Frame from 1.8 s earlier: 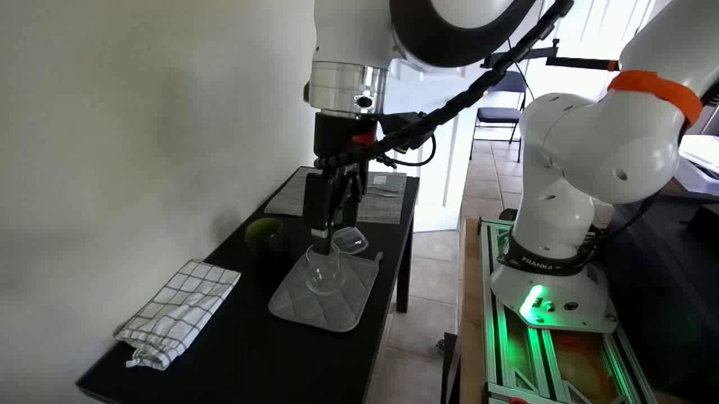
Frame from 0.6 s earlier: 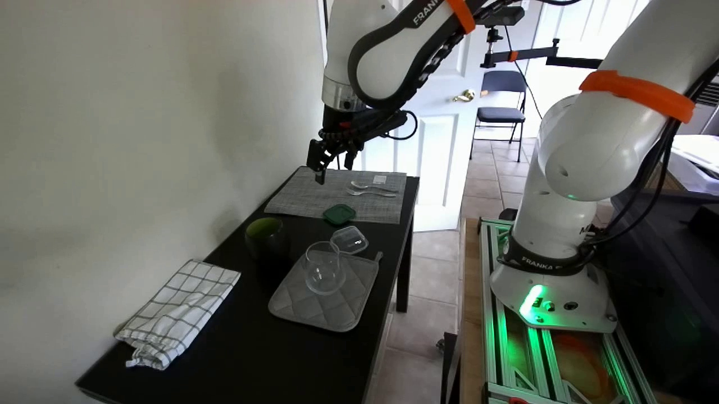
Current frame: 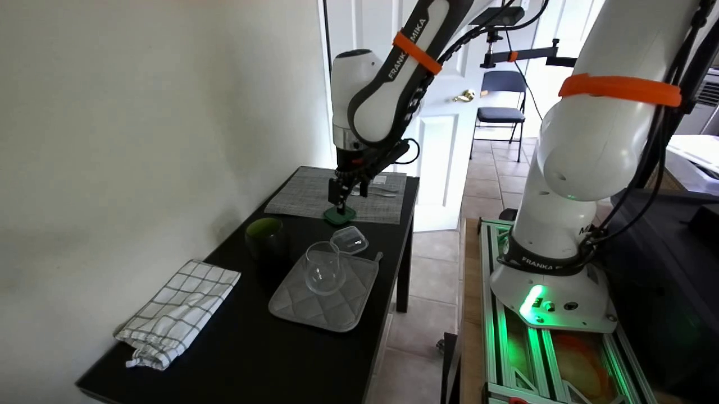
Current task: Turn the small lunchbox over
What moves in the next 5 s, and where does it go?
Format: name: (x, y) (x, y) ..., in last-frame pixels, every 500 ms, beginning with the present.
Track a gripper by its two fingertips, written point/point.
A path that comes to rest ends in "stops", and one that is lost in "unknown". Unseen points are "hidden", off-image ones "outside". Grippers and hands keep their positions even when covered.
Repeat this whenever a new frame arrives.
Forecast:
grey quilted pot holder: (325, 291) (325, 291) (325, 291) (325, 291) (325, 291) (325, 291) (325, 291) (325, 291) (325, 291) (320, 301) (319, 304)
clear stemless glass: (325, 268) (325, 268) (325, 268) (325, 268) (325, 268) (325, 268) (325, 268) (325, 268) (325, 268) (320, 278) (319, 282)
gripper: (362, 196)/(343, 213) (366, 209)/(347, 225) (360, 221)/(338, 234) (360, 229)/(338, 242) (364, 228)/(342, 241) (361, 228)/(339, 242) (358, 228)/(335, 241) (352, 229)/(333, 240) (351, 229)/(332, 240) (349, 235)/(326, 243) (361, 235)/(337, 237)

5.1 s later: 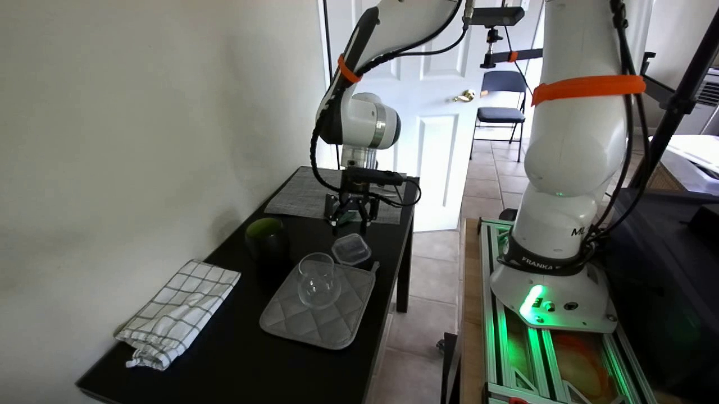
gripper: (362, 235)/(337, 235) (364, 228)/(338, 224) (376, 228)/(348, 230) (369, 224)/(347, 230) (364, 229)/(347, 237) (366, 231)/(353, 241) (360, 230)/(348, 240) (362, 233)/(350, 244) (361, 237)/(351, 246) (353, 237)/(349, 240) (352, 238)/(351, 239)

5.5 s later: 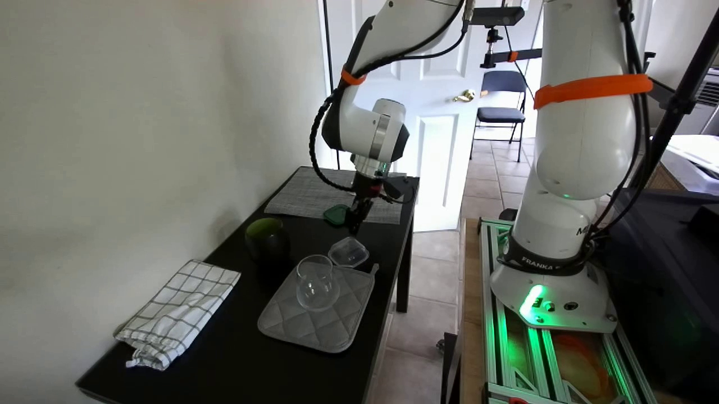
small clear plastic lunchbox: (348, 252) (348, 252) (348, 252) (348, 252) (348, 254) (347, 255) (347, 256) (350, 252) (361, 252) (371, 254) (371, 254)
gripper: (353, 235)/(352, 236) (352, 228)/(349, 231) (355, 222)/(345, 231) (352, 230)/(341, 239) (349, 241)/(339, 249) (349, 245)/(341, 252) (346, 243)/(340, 248) (346, 239)/(341, 242) (347, 232)/(346, 232) (352, 225)/(350, 227) (377, 231)/(372, 239)

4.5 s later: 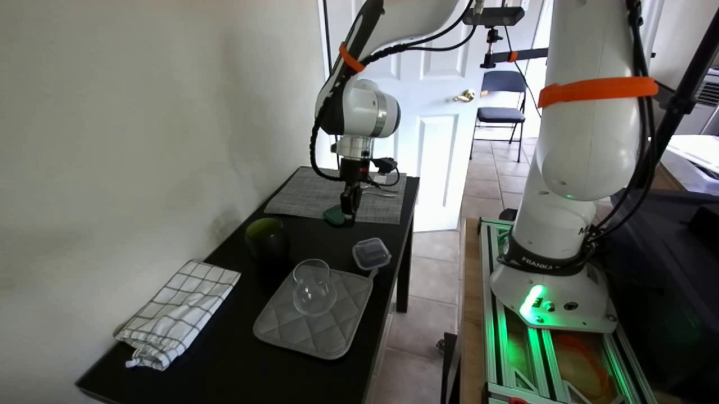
small clear plastic lunchbox: (371, 254) (371, 254) (371, 254) (371, 254) (371, 254) (363, 257) (359, 263) stops
gripper: (351, 225)/(349, 227) (375, 231)/(371, 238) (387, 232)/(380, 243) (376, 231)/(363, 242) (379, 243)/(365, 256) (373, 245)/(363, 253) (370, 248)/(366, 251) (371, 236)/(354, 244) (367, 234)/(344, 240) (362, 238)/(339, 247) (355, 249)/(332, 260)

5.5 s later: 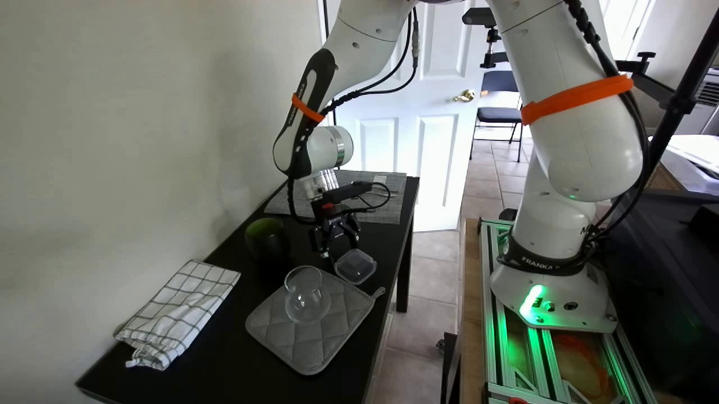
small clear plastic lunchbox: (355, 267) (361, 270) (370, 271) (371, 272) (371, 272) (372, 272) (372, 272) (369, 269) (361, 256) (355, 242) (334, 227)
gripper: (357, 251)/(334, 264) (364, 256)/(342, 271) (363, 264)/(350, 273) (366, 255)/(345, 271) (377, 252)/(357, 269) (381, 253)/(361, 270) (379, 255)/(361, 271) (378, 255)/(361, 270) (364, 238)/(347, 252) (364, 227)/(351, 243) (341, 212)/(330, 231)

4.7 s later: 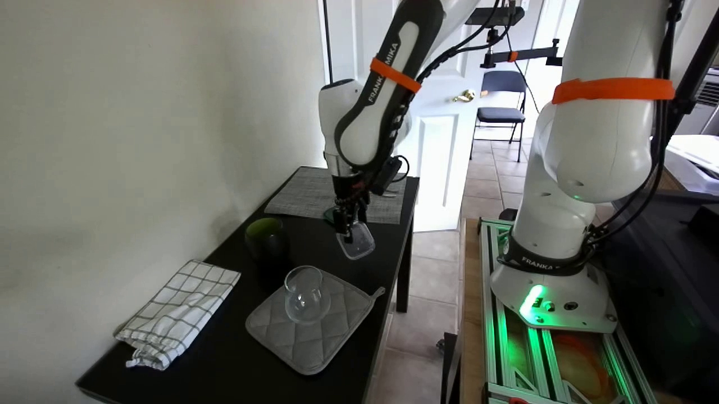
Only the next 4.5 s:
small clear plastic lunchbox: (355, 240) (330, 217) (331, 182) (339, 194) (347, 209) hidden hidden hidden hidden hidden
clear stemless glass: (307, 295) (307, 295) (307, 295) (307, 295) (307, 295) (307, 295) (307, 295) (307, 295) (301, 298) (292, 303)
gripper: (362, 224)/(350, 242) (332, 200)/(321, 219) (341, 167)/(326, 183) (350, 179)/(332, 196) (357, 192)/(337, 211) (364, 201)/(342, 221) (375, 207)/(350, 226) (383, 212)/(359, 230) (371, 233)/(348, 249) (347, 238)/(321, 255)

